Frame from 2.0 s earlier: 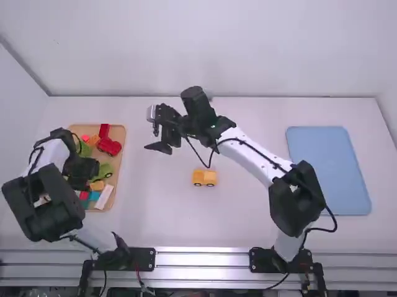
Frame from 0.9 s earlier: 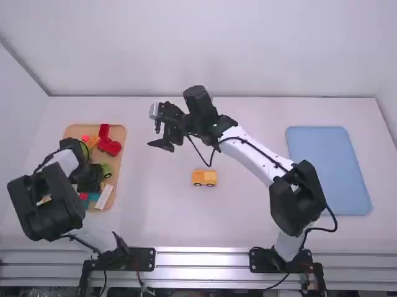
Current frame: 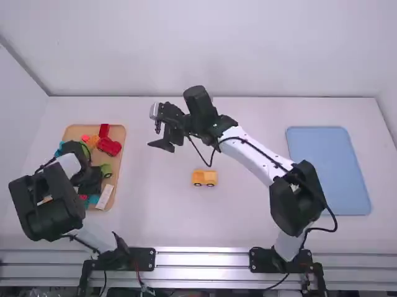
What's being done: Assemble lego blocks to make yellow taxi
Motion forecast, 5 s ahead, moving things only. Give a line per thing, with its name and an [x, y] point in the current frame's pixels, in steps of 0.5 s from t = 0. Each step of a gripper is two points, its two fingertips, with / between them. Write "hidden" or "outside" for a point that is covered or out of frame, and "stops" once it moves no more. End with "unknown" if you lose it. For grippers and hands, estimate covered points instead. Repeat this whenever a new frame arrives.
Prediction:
small yellow curved block: hidden hidden hidden hidden [118, 151] [157, 139] [175, 135] [176, 135] [177, 135] hidden hidden
robot's left gripper: [99, 192]/[100, 185] [97, 195]/[99, 185] [99, 195]/[100, 188] [100, 179]/[103, 172] [107, 141]/[112, 137] [164, 135]/[168, 139] [179, 135]/[182, 141] [181, 138]/[183, 145] [179, 130]/[185, 153] [162, 137]/[179, 145] [139, 124]/[163, 128]
robot's right gripper: [149, 143]/[153, 116] [149, 143]/[153, 116] [150, 144]/[153, 116] [153, 141]/[157, 115] [162, 138]/[167, 113] [171, 142]/[170, 118] [177, 143]/[173, 127] [174, 142]/[172, 131] [174, 137]/[172, 130] [197, 130]/[202, 126] [197, 157]/[202, 153]

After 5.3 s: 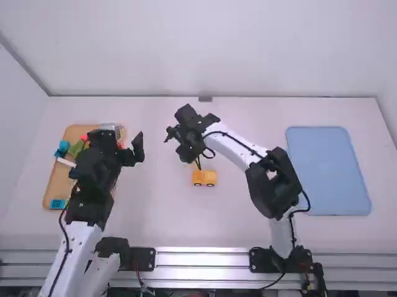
robot's left gripper: [115, 131]/[144, 132] [90, 144]/[123, 140] [91, 144]/[123, 140] [120, 136]/[148, 141] [173, 156]/[182, 178] [182, 165]/[188, 185] [183, 166]/[187, 180] [185, 169]/[188, 181] [184, 172]/[186, 179] [181, 177]/[181, 183] [183, 171]/[181, 194]
robot's right gripper: [184, 159]/[189, 155] [173, 180]/[175, 174] [175, 184]/[180, 163] [178, 146]/[189, 124] [209, 149]/[229, 132] [222, 157]/[241, 142] [218, 160]/[236, 143] [218, 161]/[235, 143] [218, 161]/[235, 143] [213, 180]/[224, 159] [207, 186]/[213, 162]

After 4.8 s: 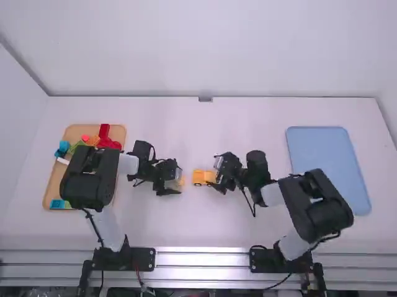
small yellow curved block: [181, 181] [181, 181] [180, 181] [183, 180] [189, 178] [195, 177] stops
robot's left gripper: [182, 171]/[180, 192] [183, 169]/[182, 191] [183, 169]/[183, 188] [183, 178]/[183, 185] [186, 171]/[186, 178] [199, 176]/[199, 183] [199, 172]/[199, 179] [200, 172]/[200, 179] [199, 173]/[199, 180] [199, 169]/[199, 187] [199, 163]/[199, 176]
robot's right gripper: [206, 181]/[214, 157] [207, 186]/[211, 163] [205, 190]/[205, 168] [204, 185]/[204, 172] stops

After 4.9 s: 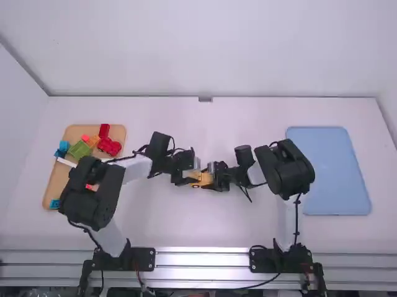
robot's left gripper: [199, 165]/[199, 183] [194, 175]/[194, 175] [197, 176]/[197, 176] [185, 148]/[190, 169] [152, 124]/[171, 137] [110, 135]/[136, 127] [58, 166]/[80, 142] [42, 147]/[65, 124] [57, 121]/[80, 109] [83, 119]/[106, 126] [82, 125]/[97, 133]
robot's right gripper: [202, 186]/[201, 172] [202, 186]/[201, 172] [203, 185]/[203, 172] [202, 189]/[202, 166] [210, 170]/[216, 147] [179, 134]/[187, 109] [143, 137]/[148, 112] [134, 139]/[139, 113] [135, 134]/[141, 109] [136, 133]/[144, 109] [141, 127]/[150, 103]

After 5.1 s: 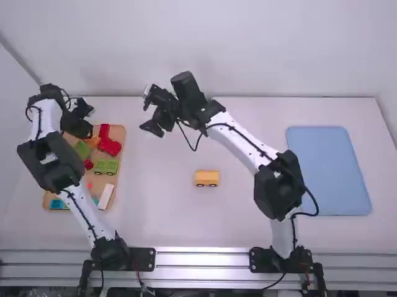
orange-yellow rectangular brick: [93, 142] [93, 142] hidden hidden hidden [93, 127] [115, 129] [152, 134] [181, 137] [199, 139] [205, 141]
robot's left gripper: [80, 130]/[92, 136] [82, 134]/[92, 139] [86, 141]/[96, 147] [89, 142]/[98, 147] [91, 144]/[97, 148] [92, 144]/[97, 147] [114, 119]/[118, 123] [162, 134]/[164, 140] [189, 140]/[189, 147] [207, 139]/[208, 146] [206, 142]/[207, 149]
robot's right gripper: [141, 126]/[151, 103] [141, 126]/[151, 103] [141, 126]/[152, 103] [143, 124]/[155, 101] [144, 125]/[155, 103] [146, 123]/[157, 101] [161, 127]/[167, 106] [180, 136]/[184, 112] [202, 157]/[209, 129] [209, 152]/[209, 129] [205, 148]/[203, 132]

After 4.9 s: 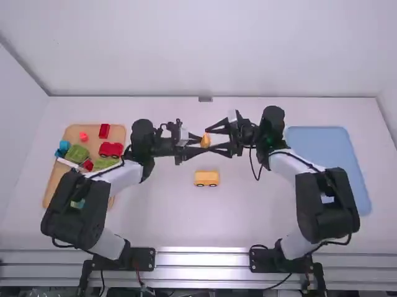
orange-yellow rectangular brick: [205, 141] [204, 141] [205, 142] [208, 144] [210, 147] [185, 160] [181, 174] stops
robot's left gripper: [206, 141]/[207, 148] [206, 141]/[207, 148] [205, 134]/[208, 160] [204, 145]/[206, 170] [165, 128]/[179, 144] [98, 136]/[128, 138] [87, 151]/[118, 147] [96, 144]/[125, 141] [101, 141]/[128, 139] [121, 142]/[145, 145] [158, 146]/[171, 166]
robot's right gripper: [207, 148]/[205, 131] [204, 146]/[202, 137] [209, 135]/[210, 128] [223, 152]/[229, 148] [217, 153]/[221, 147] [178, 160]/[180, 154] [176, 174]/[177, 168] [175, 182]/[177, 171] [176, 177]/[182, 157] [180, 145]/[192, 123] [201, 149]/[216, 130]

